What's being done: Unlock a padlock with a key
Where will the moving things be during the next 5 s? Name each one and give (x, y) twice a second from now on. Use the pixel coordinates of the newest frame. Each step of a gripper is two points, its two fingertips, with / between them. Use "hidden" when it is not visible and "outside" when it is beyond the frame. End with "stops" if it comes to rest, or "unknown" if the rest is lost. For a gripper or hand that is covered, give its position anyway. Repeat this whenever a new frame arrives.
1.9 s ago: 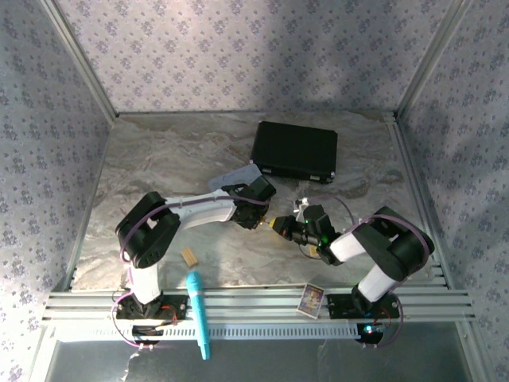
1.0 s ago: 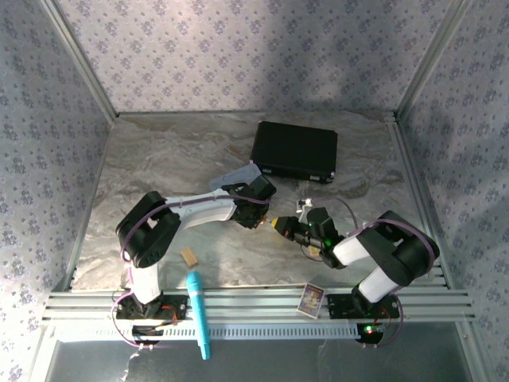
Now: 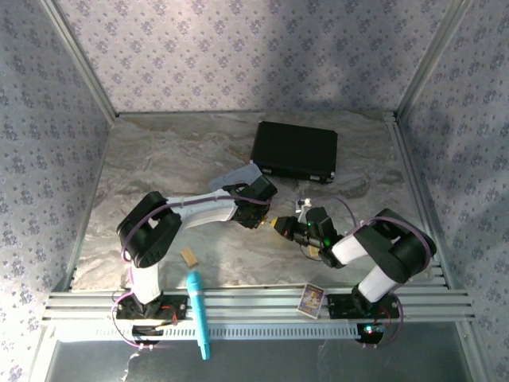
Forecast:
robot's left gripper: (257, 215)/(261, 209) (255, 215)/(259, 209) (253, 216)/(257, 210) (257, 215)/(261, 209) (255, 216)/(259, 210) (257, 219)/(261, 213) (258, 221)/(262, 215) stops
robot's right gripper: (273, 223)/(273, 223) (270, 223)/(270, 223) (267, 226)/(267, 226) (267, 222)/(267, 222) (264, 222)/(264, 222) (266, 226)/(266, 226) (266, 229)/(272, 230) (273, 228)/(283, 223) (272, 234)/(280, 226) (271, 238)/(277, 229) (270, 231)/(271, 229)

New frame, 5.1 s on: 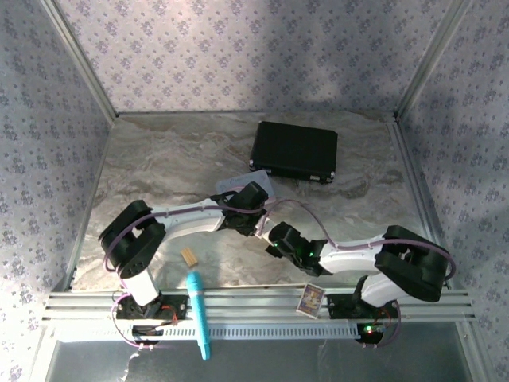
brass padlock: hidden (266, 226) (262, 232) (264, 233) (265, 234) (266, 234) (267, 235) hidden hidden hidden (235, 245)
small key: hidden (262, 227) (266, 236) (268, 236) (268, 237) (269, 237) (270, 238) hidden hidden hidden (232, 249)
robot's left gripper: (259, 222)/(263, 217) (257, 221)/(261, 215) (258, 228)/(262, 223) (252, 229)/(262, 220) (237, 233)/(254, 220) (250, 225)/(260, 217) (243, 232)/(258, 221) (261, 231)/(273, 223) (238, 239)/(247, 233) (228, 234)/(241, 229) (227, 232)/(246, 229)
robot's right gripper: (270, 231)/(271, 229) (269, 230)/(269, 230) (274, 234)/(281, 231) (273, 233)/(280, 232) (280, 232)/(286, 232) (272, 234)/(280, 231) (277, 231)/(284, 229) (301, 226)/(308, 226) (303, 231)/(311, 231) (295, 229)/(303, 229) (291, 228)/(302, 227)

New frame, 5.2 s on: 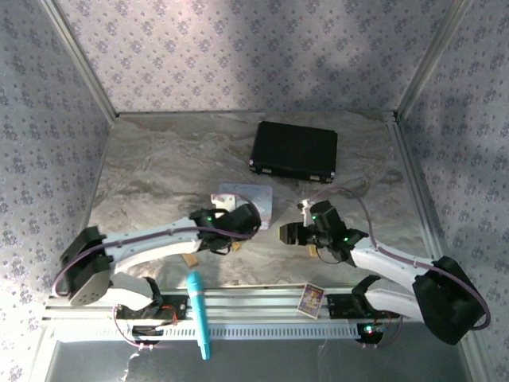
brass padlock: (235, 245) (235, 245) hidden hidden (239, 245) (247, 243) (251, 241) (254, 237) (258, 231) (266, 229) (273, 227)
small key: (232, 249) (231, 249) hidden hidden hidden (243, 251) (246, 247) (248, 244) hidden hidden (267, 230)
light blue tin box: (244, 205) (244, 205) (244, 205) (244, 205) (243, 207) (250, 204) (251, 203) (253, 201) (254, 198) (257, 196) (258, 195)
robot's left gripper: (221, 223)/(244, 219) (194, 202)/(215, 205) (179, 201)/(203, 202) (168, 210)/(200, 206) (173, 208)/(204, 203) (215, 197)/(241, 214) (232, 197)/(246, 218) (235, 204)/(241, 215) (238, 203)/(245, 213) (240, 203)/(246, 213) (243, 203)/(250, 213)
robot's right gripper: (281, 232)/(294, 230) (251, 239)/(272, 232) (238, 245)/(256, 240) (234, 241)/(246, 238) (237, 243)/(240, 243) (247, 239)/(249, 239) (256, 240)/(257, 240) (255, 234)/(256, 235) (258, 229)/(259, 229) (269, 219)/(270, 220) (273, 218)/(274, 219)

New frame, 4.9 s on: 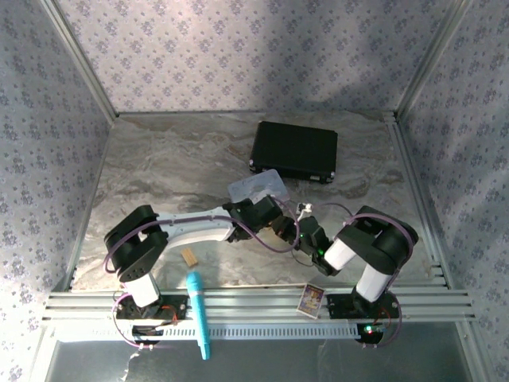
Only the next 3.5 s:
brass padlock: (272, 228) (278, 225) (280, 227) (289, 233) (294, 235) stops
small key: (266, 230) (272, 228) (274, 232) (285, 240) (290, 243) stops
light blue tin box: (258, 195) (258, 195) (243, 192) stops
robot's left gripper: (243, 203)/(250, 213) (243, 203)/(250, 213) (228, 196)/(238, 209) (216, 196)/(231, 213) (199, 195)/(217, 209) (156, 190)/(189, 188) (117, 202)/(145, 189) (128, 192)/(155, 184)
robot's right gripper: (273, 219)/(274, 219) (279, 218)/(280, 219) (282, 224)/(283, 225) (292, 232)/(299, 234) (296, 236)/(309, 237) (315, 199)/(341, 200) (347, 194)/(376, 199) (345, 188)/(372, 191)

